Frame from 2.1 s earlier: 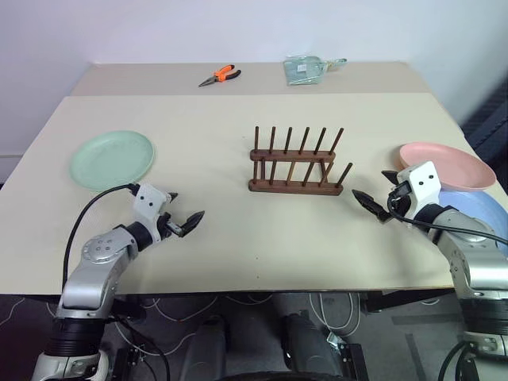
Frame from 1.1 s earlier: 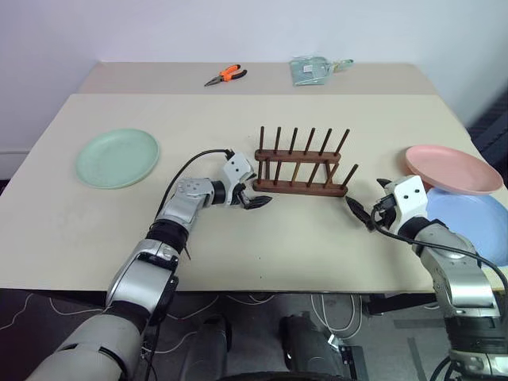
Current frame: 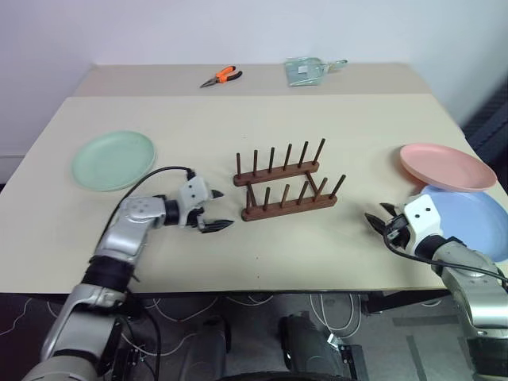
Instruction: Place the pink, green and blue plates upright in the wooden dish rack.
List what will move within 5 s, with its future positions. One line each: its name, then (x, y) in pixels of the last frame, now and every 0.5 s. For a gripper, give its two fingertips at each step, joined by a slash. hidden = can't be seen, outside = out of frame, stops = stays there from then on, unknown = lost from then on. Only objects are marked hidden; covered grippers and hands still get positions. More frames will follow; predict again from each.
wooden dish rack: (287, 184) (291, 183) (285, 163) stops
pink plate: (448, 167) (448, 167) (448, 167) (448, 167) (441, 154) (406, 99) (336, 86) (331, 120) (329, 129) stops
green plate: (114, 160) (114, 160) (114, 160) (114, 160) (114, 160) (114, 160) (114, 160) (114, 160) (115, 160) (117, 157) (167, 134)
left gripper: (224, 194)/(234, 221) (257, 230)/(259, 235) (241, 190)/(243, 192) (238, 187)/(241, 190) (260, 181)/(262, 186) (247, 177)/(250, 181) (238, 189)/(241, 192) (224, 184)/(232, 188) (153, 156)/(178, 167) (100, 175)/(110, 179) (115, 125)/(124, 128)
right gripper: (364, 213)/(379, 203) (324, 213)/(330, 210) (335, 187)/(345, 180) (390, 178)/(414, 157) (403, 163)/(409, 156) (380, 115)/(385, 111) (338, 74)/(343, 74) (341, 89)/(353, 86) (351, 85)/(386, 69) (261, 177)/(284, 137) (260, 163)/(276, 136)

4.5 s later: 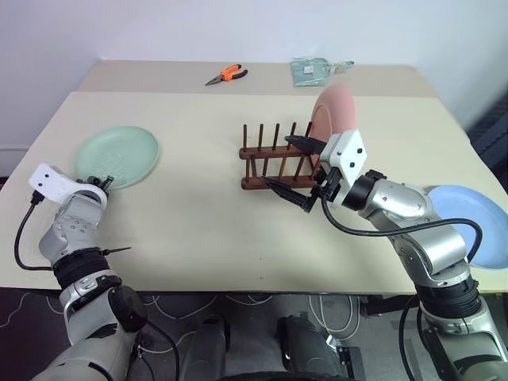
green plate: (117, 157) (167, 134) (218, 111) (266, 87) (291, 81) (294, 112) (293, 131) stops
blue plate: (466, 225) (466, 225) (466, 225) (466, 225) (466, 225) (466, 225) (466, 225) (466, 225) (469, 215) (462, 166) (389, 13)
left gripper: (100, 175)/(110, 179) (115, 125)/(124, 128) (129, 75)/(137, 78) (150, 63)/(161, 68) (195, 158)/(214, 171) (223, 178)/(238, 194) (230, 182)/(244, 199) (239, 185)/(252, 203) (250, 188)/(262, 208) (250, 188)/(262, 207) (234, 181)/(247, 198)
right gripper: (261, 177)/(284, 137) (260, 163)/(276, 136) (258, 148)/(268, 136) (262, 127)/(269, 125) (281, 105)/(295, 103) (283, 116)/(301, 112) (317, 121)/(349, 113) (414, 125)/(459, 115) (424, 186)/(446, 179) (432, 160)/(439, 152) (373, 5)/(383, 3)

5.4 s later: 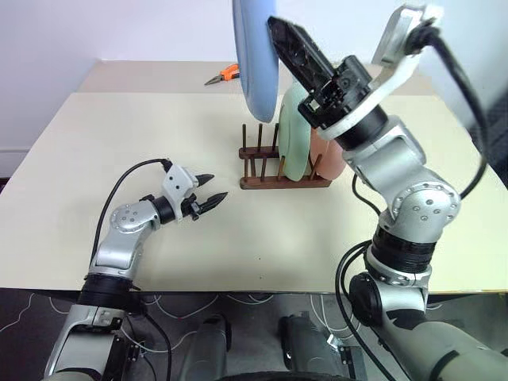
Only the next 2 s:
blue plate: (256, 41) (245, 83) (247, 114) (250, 133) (250, 133)
left gripper: (214, 175)/(229, 192) (208, 179)/(222, 194) (210, 181)/(224, 197) (207, 183)/(221, 200) (190, 188)/(205, 203)
right gripper: (268, 18)/(275, 17) (253, 61)/(259, 60) (247, 70)/(262, 73) (266, 90)/(294, 87) (376, 165)/(410, 152)

